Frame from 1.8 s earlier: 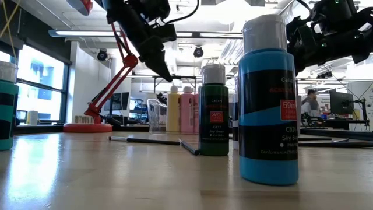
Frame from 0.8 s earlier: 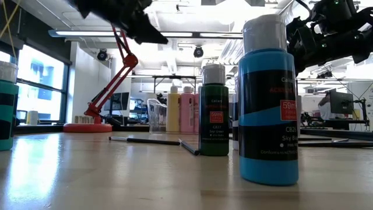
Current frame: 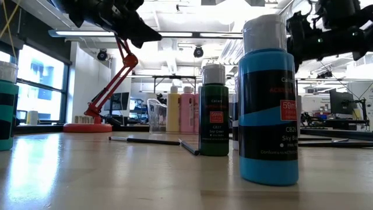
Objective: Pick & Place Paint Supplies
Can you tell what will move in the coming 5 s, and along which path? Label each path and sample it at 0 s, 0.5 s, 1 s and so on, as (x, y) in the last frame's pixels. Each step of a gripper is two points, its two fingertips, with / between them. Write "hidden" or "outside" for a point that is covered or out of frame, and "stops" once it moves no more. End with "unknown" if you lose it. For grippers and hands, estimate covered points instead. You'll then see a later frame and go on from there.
robot's left gripper: (161, 38)/(161, 38) (162, 43)/(162, 43) (160, 48)/(160, 48) (157, 51)/(157, 51) (157, 52)/(157, 52) (154, 56)/(154, 56) (154, 58)/(154, 58) stops
robot's right gripper: (254, 58)/(254, 58) (256, 44)/(256, 44) (257, 36)/(257, 36) (258, 42)/(258, 42) (258, 45)/(258, 45) (258, 42)/(258, 42) (260, 43)/(260, 43) (259, 45)/(259, 45) (259, 49)/(259, 49) (270, 80)/(270, 80) (282, 93)/(282, 93)

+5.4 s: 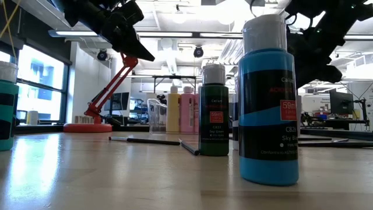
robot's right gripper: (284, 94)/(284, 94) (284, 94)/(284, 94) (286, 106)/(286, 106) (290, 113)/(292, 113) (284, 112)/(294, 115) (293, 128)/(300, 129) (289, 139)/(297, 140) (288, 140)/(296, 140) (292, 140)/(293, 140) (296, 141)/(296, 141) (294, 119)/(294, 119)

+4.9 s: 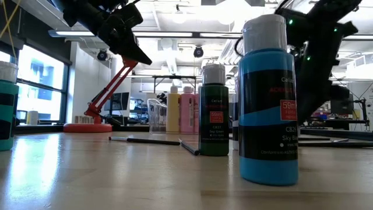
thin black paintbrush: hidden hidden (256, 76) (235, 65) (218, 49) (204, 43) (198, 42) (196, 40) stops
robot's left gripper: (151, 63)/(151, 63) (154, 59)/(154, 59) (166, 48)/(165, 46) (178, 56)/(179, 49) (178, 34)/(179, 17) (183, 45)/(186, 25) (183, 52)/(186, 32) (184, 48)/(187, 26) (183, 49)/(186, 28) (188, 40)/(188, 33) (188, 37)/(188, 31)
robot's right gripper: (295, 126)/(296, 126) (281, 90)/(282, 90) (271, 84)/(271, 84) (253, 73)/(253, 73) (241, 52)/(241, 52) (225, 54)/(225, 54) (221, 48)/(221, 48) stops

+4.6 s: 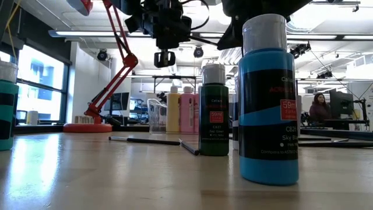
thin black paintbrush: (195, 38) (196, 39) (196, 40) (197, 37) (198, 34) (200, 31) (212, 29) (218, 23) (228, 21) (238, 24) (237, 23)
robot's left gripper: (188, 39)/(188, 33) (188, 37)/(188, 31) (187, 38)/(187, 37) (188, 38)/(188, 37) (187, 36)/(187, 35) (188, 36)/(188, 35) (205, 43)/(205, 42) (210, 35)/(210, 35) (228, 35)/(228, 34) (236, 34)/(236, 34) (236, 34)/(236, 34)
robot's right gripper: (219, 47)/(219, 47) (219, 47)/(219, 47) (219, 46)/(219, 46) (222, 41)/(222, 41) (231, 34)/(231, 25) (256, 34)/(257, 31) (266, 30)/(266, 31) (266, 26)/(265, 27) (268, 16)/(267, 18) (267, 9)/(262, 18) (261, 6)/(257, 16)

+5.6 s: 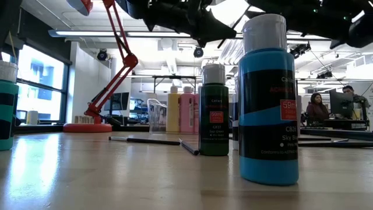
thin black paintbrush: (237, 23) (237, 23) (237, 23) (243, 25) (249, 27) hidden (301, 42) hidden hidden hidden hidden
robot's left gripper: (236, 34)/(236, 34) (236, 34)/(236, 34) (236, 35)/(236, 34) (235, 38)/(235, 32) (218, 41)/(218, 36) (211, 54)/(212, 50) stops
robot's right gripper: (248, 0)/(244, 11) (247, 3)/(245, 7) (246, 5)/(245, 6) (245, 11)/(245, 11) (267, 23)/(267, 23) (295, 35)/(295, 35) (298, 41)/(299, 41) (291, 44)/(291, 44) (287, 61)/(287, 61) (289, 74)/(289, 74) (291, 83)/(292, 83)

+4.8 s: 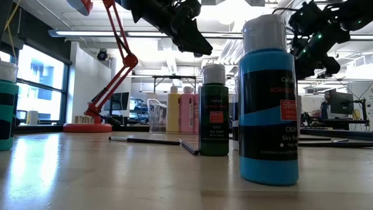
robot's left gripper: (211, 54)/(212, 50) (211, 54)/(212, 50) (210, 56)/(211, 52) (209, 56)/(210, 53) (209, 57)/(210, 53) (209, 57)/(210, 53) (209, 57)/(210, 53) (209, 57)/(210, 53) (208, 58)/(209, 54) (183, 39)/(183, 39) (144, 18)/(143, 18)
robot's right gripper: (291, 82)/(291, 82) (290, 83)/(293, 83) (286, 75)/(294, 75) (284, 74)/(295, 75) (278, 63)/(285, 65) (273, 29)/(272, 32) (299, 0)/(298, 1) (297, 2)/(296, 2) (285, 19)/(285, 20) (286, 27)/(285, 27) (284, 28)/(284, 28)

